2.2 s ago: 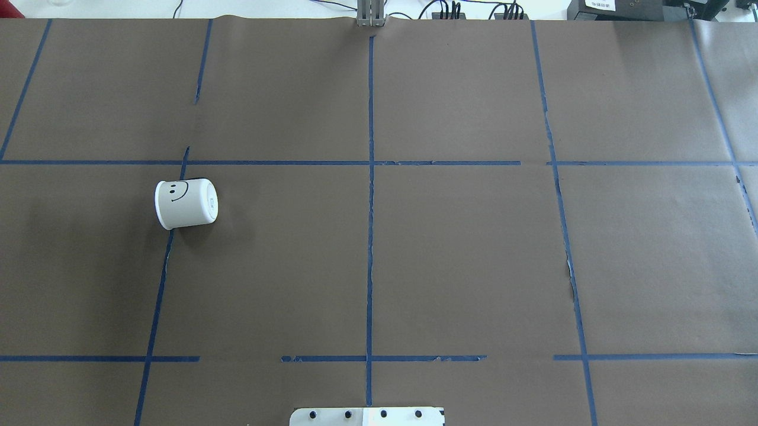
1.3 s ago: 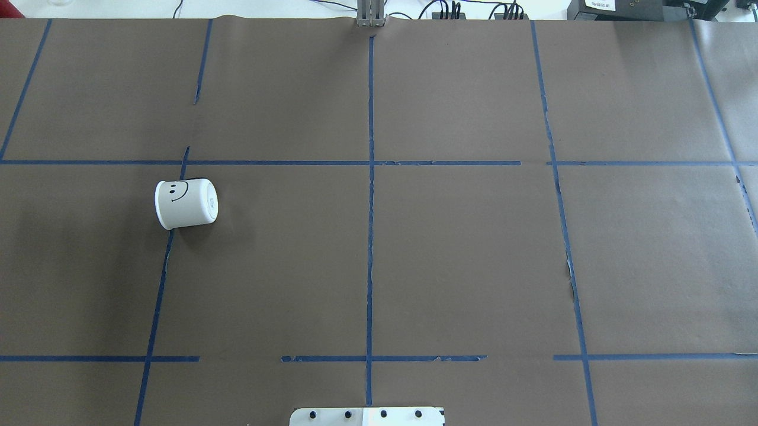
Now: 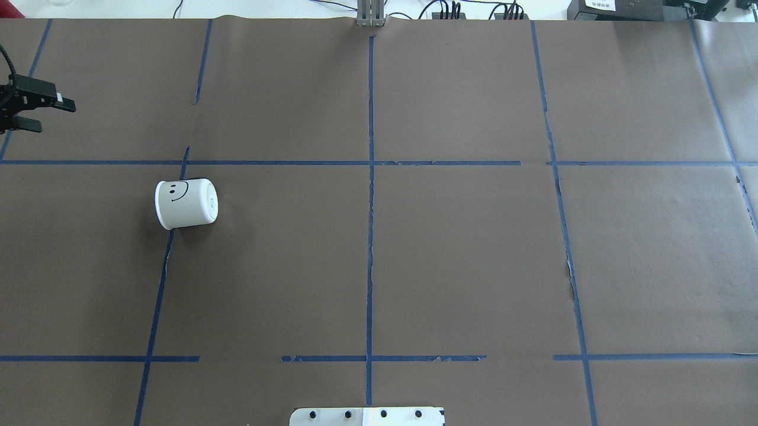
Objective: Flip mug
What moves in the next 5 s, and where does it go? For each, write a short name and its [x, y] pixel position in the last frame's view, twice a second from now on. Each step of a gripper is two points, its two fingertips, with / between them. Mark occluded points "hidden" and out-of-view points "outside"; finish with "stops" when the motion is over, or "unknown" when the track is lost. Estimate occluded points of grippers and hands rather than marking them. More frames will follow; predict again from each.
white mug with smiley face: [186, 204] [186, 204] [186, 204] [186, 204] [186, 204] [191, 204] [198, 193] [218, 172] [257, 174] [295, 175] [328, 189]
black robot gripper: [75, 106]/[41, 127] [99, 135]/[86, 161] [123, 163]/[130, 196] [152, 173]/[156, 202] [177, 189]/[172, 206] [187, 189]/[184, 196] [193, 179]/[190, 186] [215, 155]/[212, 162] [260, 156]/[257, 163] [306, 157]/[302, 163] [342, 169]/[337, 175]

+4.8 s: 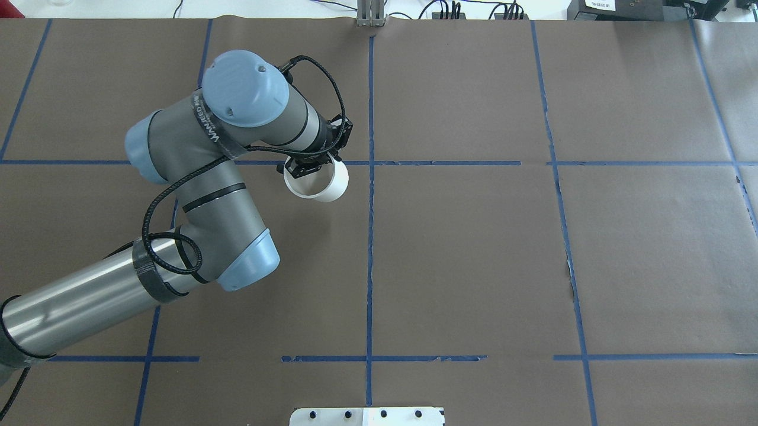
white mug with smiley face: [316, 176] [343, 204] [369, 233] [378, 241] stops
black robot gripper: [330, 157]/[326, 163] [355, 183]/[351, 190] [380, 210]/[377, 217] [391, 214]/[386, 227] [395, 207]/[387, 231] [349, 162]/[321, 183] [300, 115]/[250, 132] [229, 71]/[165, 82] [139, 41]/[72, 41] outside outside

